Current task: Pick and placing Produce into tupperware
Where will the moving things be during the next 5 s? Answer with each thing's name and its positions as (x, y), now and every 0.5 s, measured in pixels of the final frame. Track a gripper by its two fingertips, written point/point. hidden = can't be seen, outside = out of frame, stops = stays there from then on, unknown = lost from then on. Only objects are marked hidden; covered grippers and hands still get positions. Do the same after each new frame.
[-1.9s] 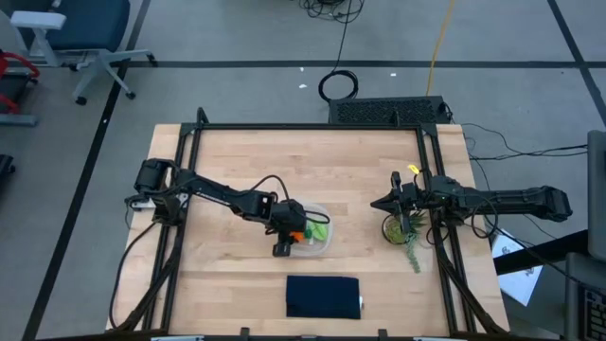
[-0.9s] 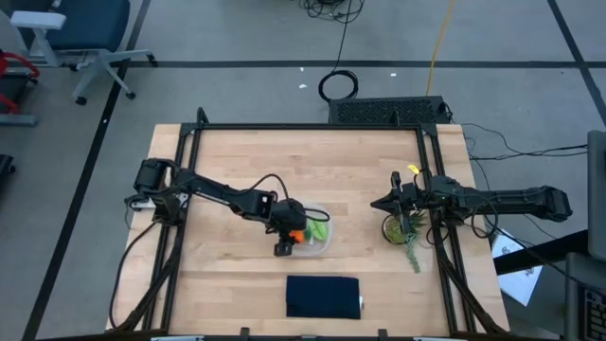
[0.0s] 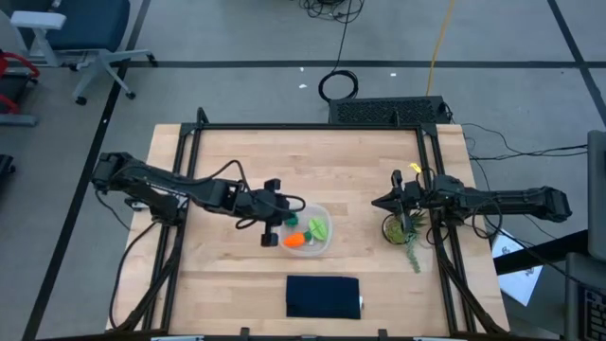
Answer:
robot's left gripper: (295, 216)/(295, 216) (301, 210)/(301, 210) (296, 182)/(296, 182) (260, 189)/(260, 189) (251, 182)/(251, 182) (242, 190)/(242, 190) (237, 193)/(237, 193) (234, 201)/(234, 201) (230, 198)/(230, 198) (238, 200)/(238, 200) (238, 203)/(238, 203)
robot's right gripper: (373, 203)/(373, 203) (378, 201)/(378, 201) (384, 198)/(384, 198) (387, 196)/(387, 196) (388, 194)/(388, 194) (387, 196)/(387, 196) (386, 197)/(386, 197) (386, 202)/(386, 202) (388, 200)/(388, 200) (390, 204)/(390, 204) (385, 207)/(385, 207)

